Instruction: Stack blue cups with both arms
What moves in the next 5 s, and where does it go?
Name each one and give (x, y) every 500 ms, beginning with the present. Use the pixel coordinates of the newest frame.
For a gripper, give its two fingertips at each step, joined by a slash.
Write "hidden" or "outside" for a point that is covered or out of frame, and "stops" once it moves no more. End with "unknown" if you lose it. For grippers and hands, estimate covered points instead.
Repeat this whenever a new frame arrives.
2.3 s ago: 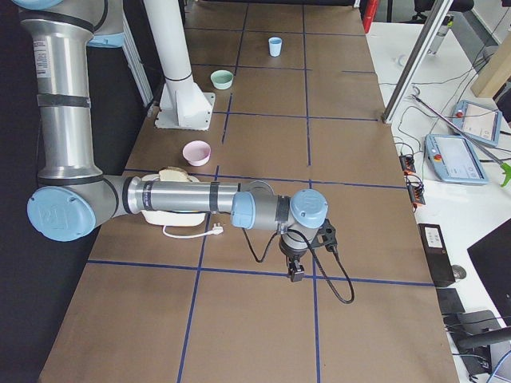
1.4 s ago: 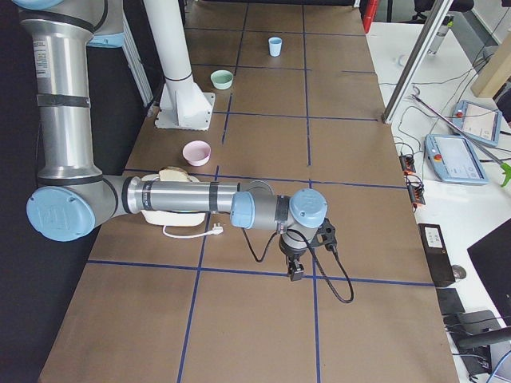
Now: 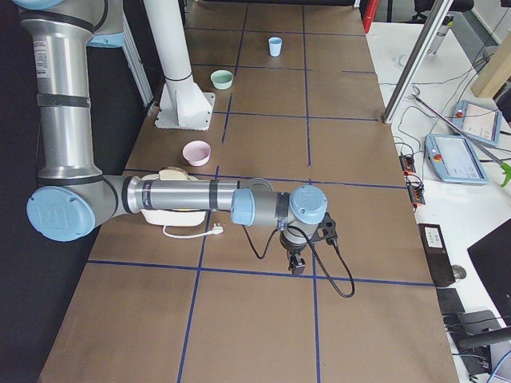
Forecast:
light blue cup: (275, 47) (275, 47) (275, 47) (275, 47) (275, 47) (278, 57) (281, 67) (284, 77) (284, 87) (283, 97) (282, 107)
robot's left gripper: outside outside (289, 4)/(286, 9) (281, 23)/(280, 28) (275, 33)/(274, 39) (272, 39)/(271, 45) (275, 46)/(275, 47) (284, 63)/(284, 64) (280, 99)/(280, 100) (278, 106)/(278, 106) (280, 100)/(280, 105)
robot's right gripper: (284, 241)/(292, 268) (284, 239)/(292, 266) (283, 237)/(291, 264) (282, 234)/(291, 260) (282, 233)/(290, 260) (281, 234)/(290, 260) (281, 235)/(289, 261) (280, 234)/(289, 260) (280, 234)/(288, 260) (280, 233)/(288, 259) (281, 225)/(288, 251)

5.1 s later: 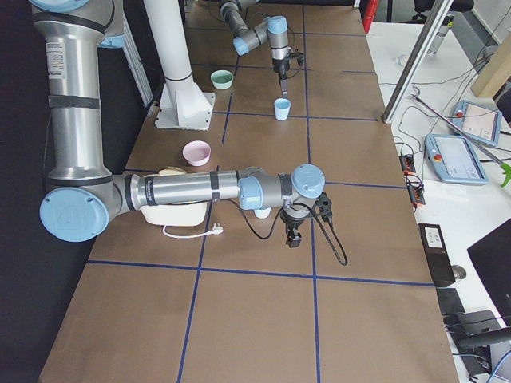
light blue cup: (262, 207) (262, 207) (262, 207) (262, 207) (264, 201) (272, 185) (277, 155) (280, 117) (284, 92) stops
robot's left gripper: (281, 96)/(282, 101) (293, 76)/(295, 82) (294, 74)/(297, 80) (295, 73)/(297, 79) (293, 69)/(295, 75) (297, 62)/(300, 67) (299, 54)/(302, 59) stops
robot's right gripper: (282, 220)/(289, 245) (275, 205)/(276, 229) (267, 200)/(266, 222) (261, 204)/(262, 225) (259, 212)/(260, 223) (268, 189)/(269, 190) (289, 134)/(289, 134) (282, 108)/(282, 108) (282, 98)/(282, 98) stops

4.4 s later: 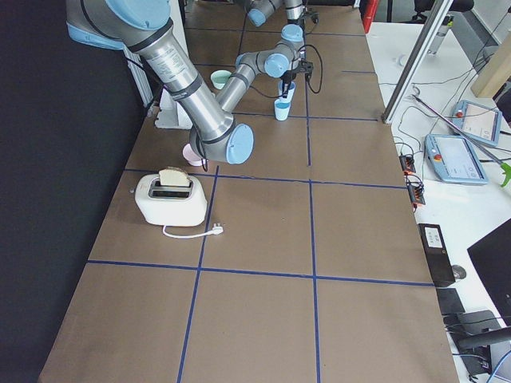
light blue cup: (287, 92) (286, 94) (285, 97) (283, 103) stops
robot's left gripper: (298, 54)/(301, 59) (299, 54)/(301, 60) (299, 54)/(301, 60) (299, 54)/(301, 59) (299, 48)/(300, 53) (304, 20)/(301, 27) outside/(305, 4) outside outside outside/(305, 2) outside/(302, 3)
robot's right gripper: (285, 97)/(285, 97) (284, 99)/(284, 100) (284, 102)/(284, 103) (283, 95)/(282, 104) (287, 101)/(284, 116) (302, 142)/(302, 161) (311, 202)/(315, 226) (307, 238)/(313, 265) (310, 238)/(317, 265) stops

